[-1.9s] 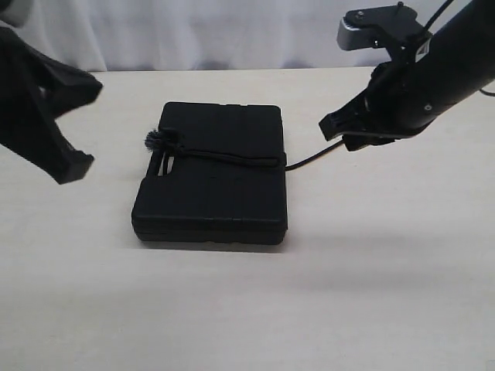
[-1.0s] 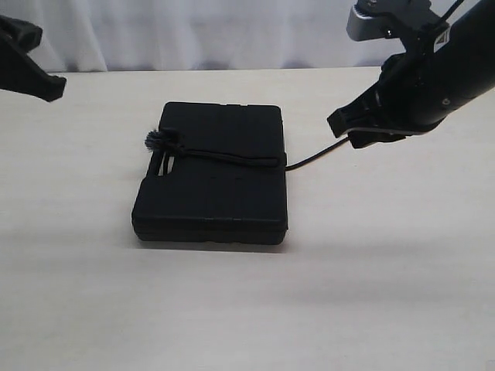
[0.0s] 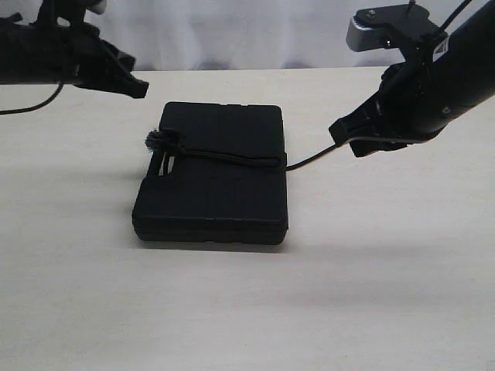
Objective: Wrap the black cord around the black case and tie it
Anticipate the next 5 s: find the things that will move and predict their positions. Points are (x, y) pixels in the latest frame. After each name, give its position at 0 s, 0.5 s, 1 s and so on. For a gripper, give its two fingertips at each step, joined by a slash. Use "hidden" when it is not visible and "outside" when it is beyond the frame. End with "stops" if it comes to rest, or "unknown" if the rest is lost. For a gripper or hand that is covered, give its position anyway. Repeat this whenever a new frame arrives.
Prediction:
black cord: (254, 161) (254, 161) (254, 161) (254, 161) (254, 161) (254, 161) (254, 161) (254, 160) (254, 159) (254, 157) (253, 148)
robot's left gripper: (135, 60)/(135, 60) (69, 29)/(69, 29) outside (146, 70)/(146, 70) (124, 14)/(124, 14) (104, 108)/(104, 108) (230, 123)/(232, 149) (230, 125)/(233, 151) (231, 121)/(234, 147) (233, 135)/(233, 161) (232, 151)/(232, 153)

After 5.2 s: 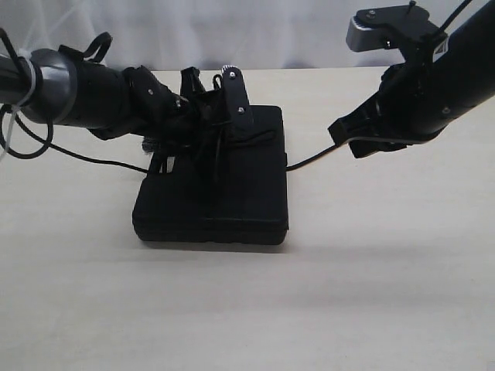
black cord: (252, 142) (252, 142) (252, 142) (252, 142) (252, 140) (252, 139) (252, 137) (249, 128) (244, 121) (243, 121) (244, 125)
robot's left gripper: (229, 136)/(229, 136) (231, 128)/(231, 128) (262, 114)/(269, 136) (254, 117)/(260, 139) (250, 112)/(259, 134) (248, 115)/(257, 137) (253, 130)/(253, 130) (251, 99)/(251, 99) (227, 74)/(227, 75) (226, 71)/(226, 71) (231, 86)/(231, 87)
robot's right gripper: (355, 150)/(357, 149) (354, 149)/(357, 148) (354, 149)/(357, 148) (354, 149)/(357, 148) (354, 149)/(357, 148) (354, 149)/(357, 148) (354, 149)/(357, 148) (354, 149)/(357, 148) (300, 143)/(302, 143) (257, 103)/(259, 103) (225, 125)/(227, 126)

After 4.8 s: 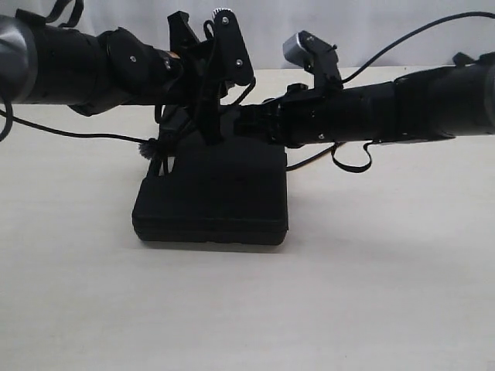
robot's left gripper: (230, 81)/(230, 82) (235, 90)/(235, 90) (244, 93)/(244, 94) (243, 81)/(243, 82) (242, 75)/(242, 76) (242, 75)/(242, 76) (240, 92)/(240, 92) (246, 86)/(246, 86) (246, 87)/(247, 88) stops
robot's right gripper: (233, 128)/(235, 128) (226, 113)/(228, 113) (240, 136)/(242, 137) (259, 147)/(261, 147) (286, 123)/(288, 124) (232, 111)/(235, 112) (228, 123)/(230, 123) (281, 136)/(283, 136) (300, 125)/(302, 126) (383, 104)/(406, 113) (425, 102)/(450, 109)

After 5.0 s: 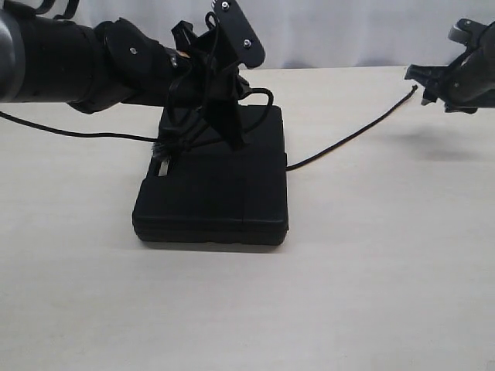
black cord: (251, 131) (250, 131) (249, 132) (248, 137) (250, 138) (252, 140) (253, 141) (251, 140) (251, 139) stops
robot's right gripper: (422, 102)/(446, 110) (370, 101)/(389, 110) (359, 116)/(362, 116) (341, 145)/(344, 145) (350, 182)/(353, 181) (359, 167)/(385, 165) (386, 185)/(412, 185) (360, 172)/(384, 173) (352, 175)/(376, 178) (356, 178)/(359, 178) (358, 173)/(361, 173)

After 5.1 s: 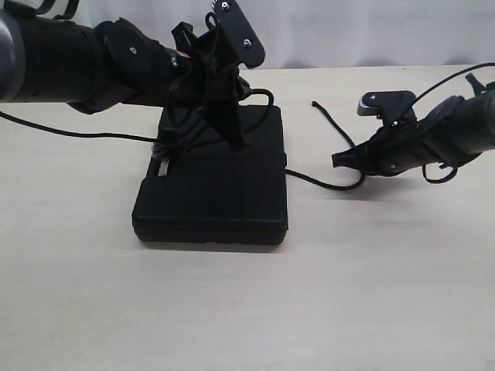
black cord: (247, 138) (243, 133) (235, 127) (224, 127) (224, 127) (224, 127) (223, 125) (237, 131) (238, 132) (237, 133) (233, 130)
robot's left gripper: (248, 91)/(248, 92) (245, 82)/(245, 82) (233, 74)/(233, 74) (202, 72)/(202, 72) (203, 76)/(204, 76) (199, 73)/(199, 73) (199, 74)/(199, 74) (199, 74)/(199, 74) (200, 76)/(200, 76) stops
robot's right gripper: (358, 171)/(361, 171) (348, 164)/(351, 163) (325, 157)/(327, 155) (313, 160)/(315, 157) (295, 155)/(297, 153) (307, 156)/(309, 154) (302, 144)/(304, 142) (310, 141)/(312, 139) (360, 139)/(385, 139) (341, 154)/(357, 153) (336, 158)/(339, 157)

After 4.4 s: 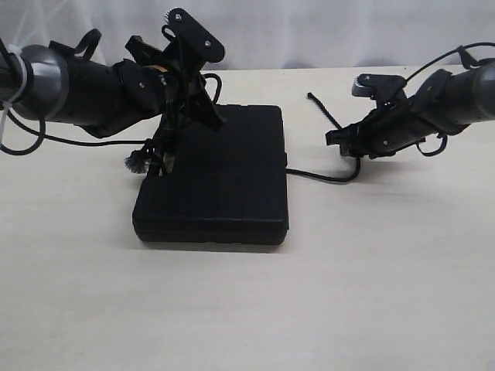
black cord: (238, 133) (233, 131) (229, 129) (223, 131) (217, 139) (210, 147) (214, 141) (222, 132) (224, 129) (227, 128) (230, 126)
robot's left gripper: (201, 78)/(201, 78) (201, 78)/(201, 78) (201, 78)/(201, 78) (199, 74)/(199, 75) (198, 73)/(198, 73) (198, 73)/(198, 73) (198, 79)/(199, 80) (200, 76)/(200, 76) (204, 73)/(205, 74) (213, 69)/(214, 69) (224, 77)/(224, 77)
robot's right gripper: (339, 154)/(359, 154) (340, 155)/(343, 155) (341, 143)/(344, 142) (301, 160)/(303, 158) (298, 166)/(300, 164) (265, 176)/(267, 173) (278, 173)/(280, 170) (283, 154)/(285, 151) (291, 152)/(293, 149) (291, 156)/(293, 153) (301, 148)/(303, 146)

